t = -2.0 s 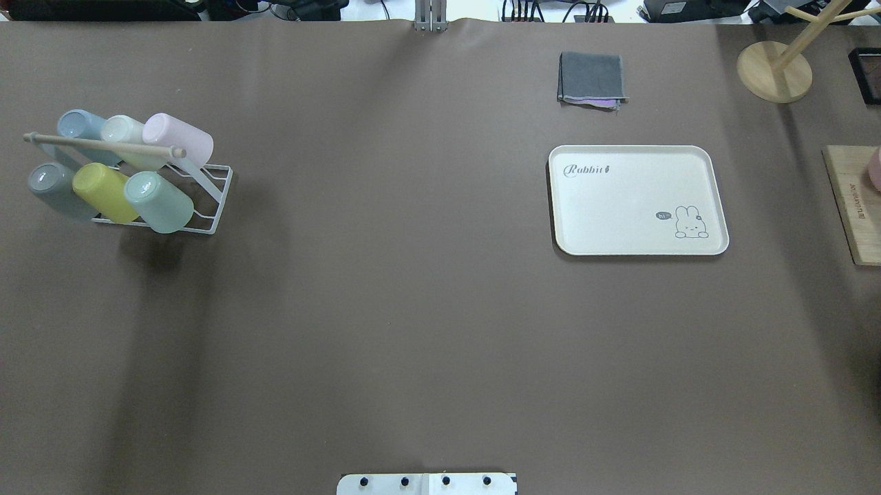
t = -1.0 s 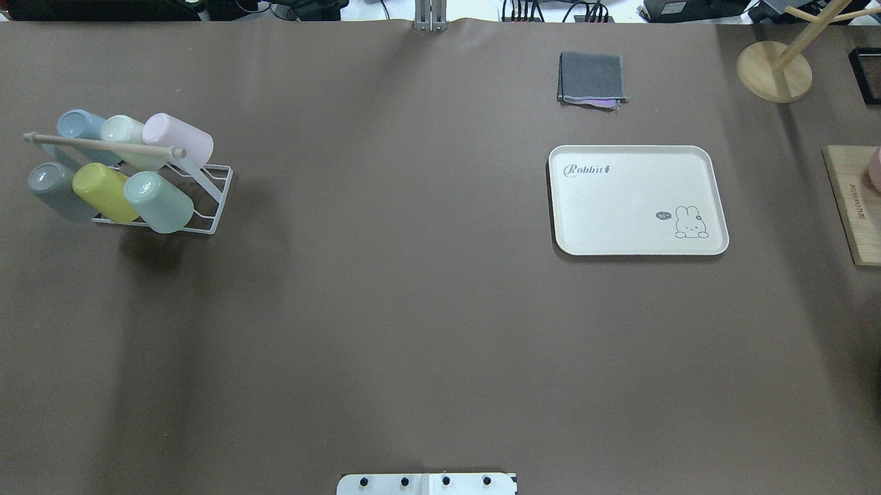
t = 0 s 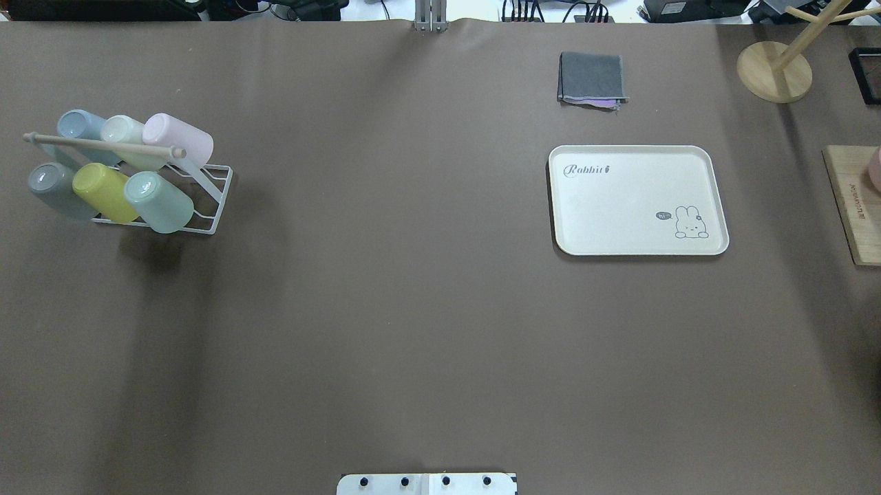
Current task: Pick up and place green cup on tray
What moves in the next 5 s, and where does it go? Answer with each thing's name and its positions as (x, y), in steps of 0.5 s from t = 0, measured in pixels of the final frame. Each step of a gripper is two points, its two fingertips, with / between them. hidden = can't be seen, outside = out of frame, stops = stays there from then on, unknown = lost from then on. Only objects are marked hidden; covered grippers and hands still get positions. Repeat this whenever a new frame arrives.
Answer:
robot's left gripper: outside outside outside outside (14, 122)/outside (41, 149)/(8, 207) (96, 150)/(51, 199) (170, 167)/(117, 203) (186, 180)/(132, 213) (186, 186)/(134, 218) (179, 190)/(128, 222)
robot's right gripper: outside outside outside outside (812, 200)/(868, 200) (759, 197)/(809, 197) (725, 198)/(772, 197) (710, 207)/(755, 205) (711, 209)/(743, 208) (713, 210)/(736, 209) (709, 207)/(731, 206)

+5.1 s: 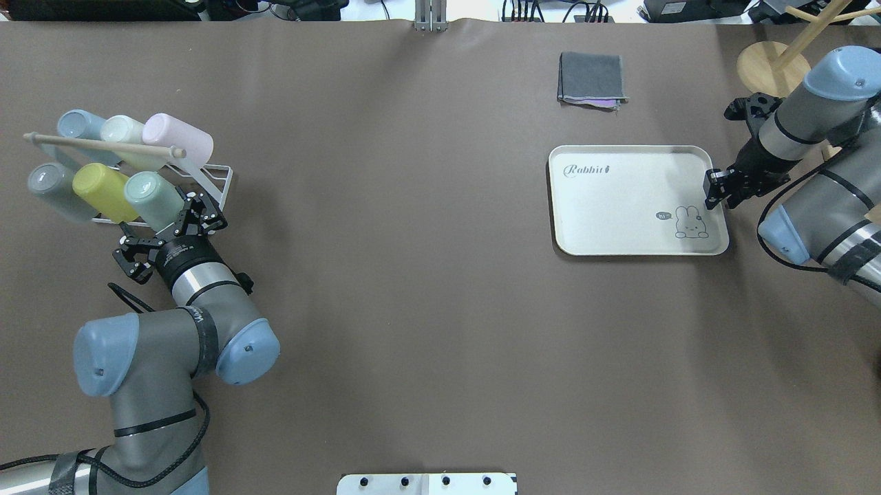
green cup: (158, 202) (158, 202) (158, 202) (158, 202) (158, 202) (158, 202) (158, 202) (158, 201) (159, 199) (157, 196) (144, 191)
white rabbit tray: (637, 201) (638, 200) (635, 193) (616, 170) (580, 151) (506, 164) (434, 188) (411, 216) (414, 231) (419, 244) (418, 252)
robot's left gripper: (179, 191)/(128, 223) (181, 188)/(130, 219) (177, 181)/(127, 208) (175, 178)/(124, 206) (168, 170)/(117, 199) (169, 169)/(119, 198) (172, 168)/(122, 197) (175, 165)/(125, 193) (177, 165)/(126, 192) (167, 165)/(131, 185) (147, 159)/(109, 180)
robot's right gripper: (709, 207)/(729, 206) (714, 205)/(719, 205) (716, 193)/(719, 193) (700, 163)/(703, 163) (670, 149)/(672, 149) (584, 166)/(587, 167) (520, 198)/(522, 199) (499, 225)/(502, 226) (505, 236)/(507, 237) (504, 246)/(506, 246) (505, 242)/(518, 243)

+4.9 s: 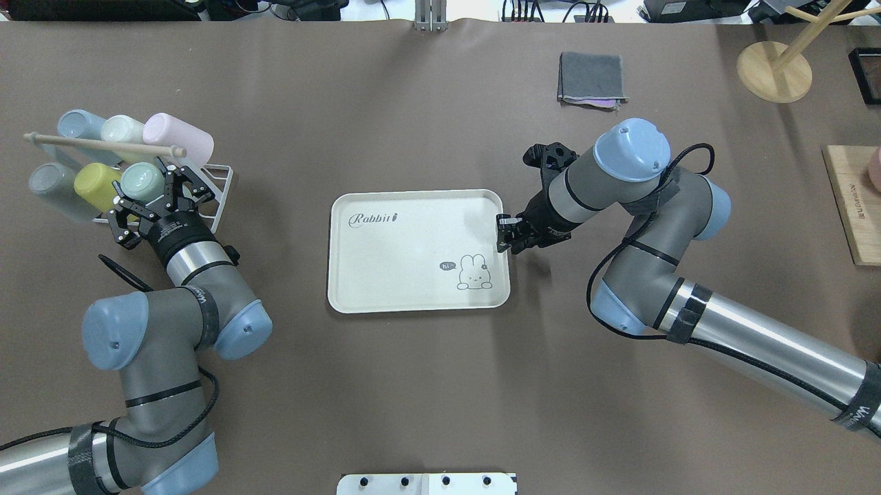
green cup: (150, 191) (113, 187) (62, 178) (115, 209) (205, 210) (296, 210) (371, 213) (390, 221) (397, 222) (399, 218) (402, 213)
robot's left gripper: (154, 161)/(117, 182) (109, 154)/(69, 180) (57, 150)/(26, 190) (84, 198)/(98, 243) (204, 224)/(239, 252) (318, 216)/(354, 235) (369, 226)/(404, 240) (378, 231)/(412, 242) (385, 225)/(419, 234) (388, 222)/(421, 228) (398, 216)/(432, 222)
robot's right gripper: (502, 244)/(516, 246) (522, 195)/(565, 205) (569, 175)/(619, 190) (631, 178)/(684, 188) (698, 191)/(753, 193) (788, 198)/(845, 194) outside outside outside outside outside

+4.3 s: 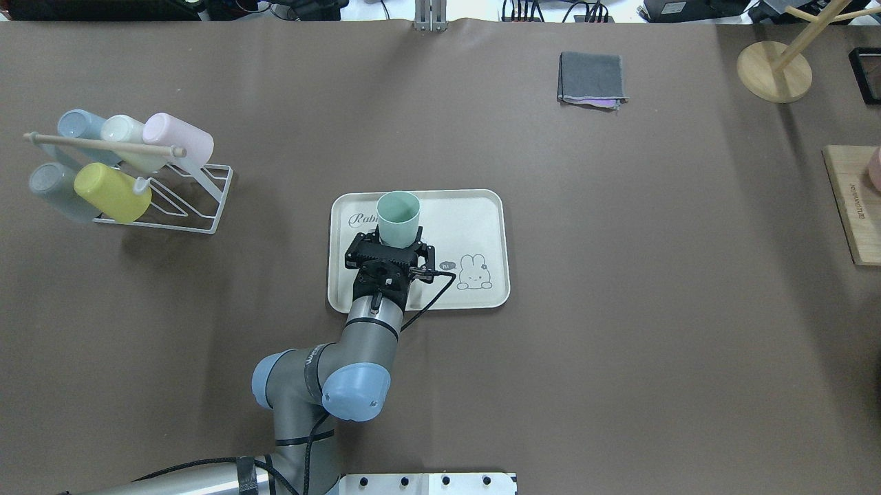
green cup: (398, 220) (401, 215) (404, 210) (406, 205) (404, 208) (406, 212) (410, 222) (414, 232) (413, 239) stops
robot's left gripper: (385, 223)/(419, 230) (397, 217)/(431, 223) (399, 215)/(433, 220) (393, 208)/(427, 211) (387, 211)/(421, 214) (391, 213)/(425, 217) (395, 224)/(428, 227) (398, 232)/(432, 235) (396, 236)/(434, 240) (390, 239)/(439, 244) (383, 225)/(436, 233)

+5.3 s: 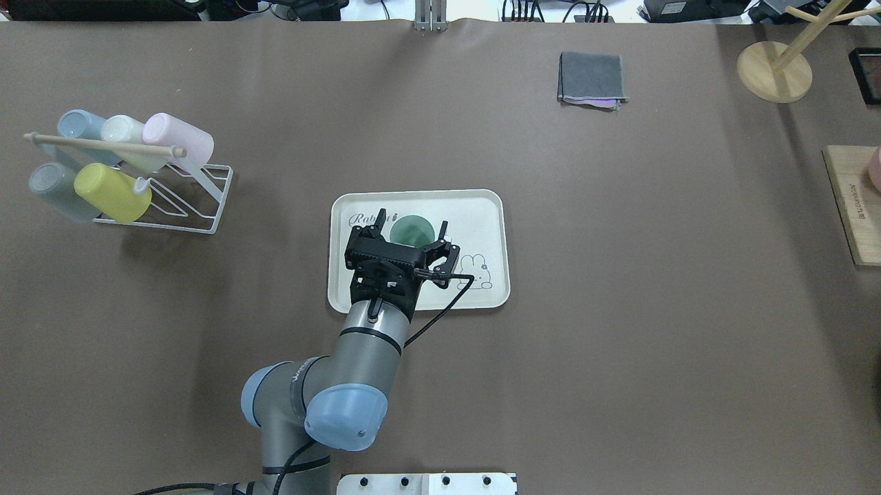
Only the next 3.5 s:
robot's left gripper: (387, 212)/(444, 224) (378, 182)/(436, 204) (259, 149)/(315, 171) (82, 113)/(140, 138) outside outside outside outside

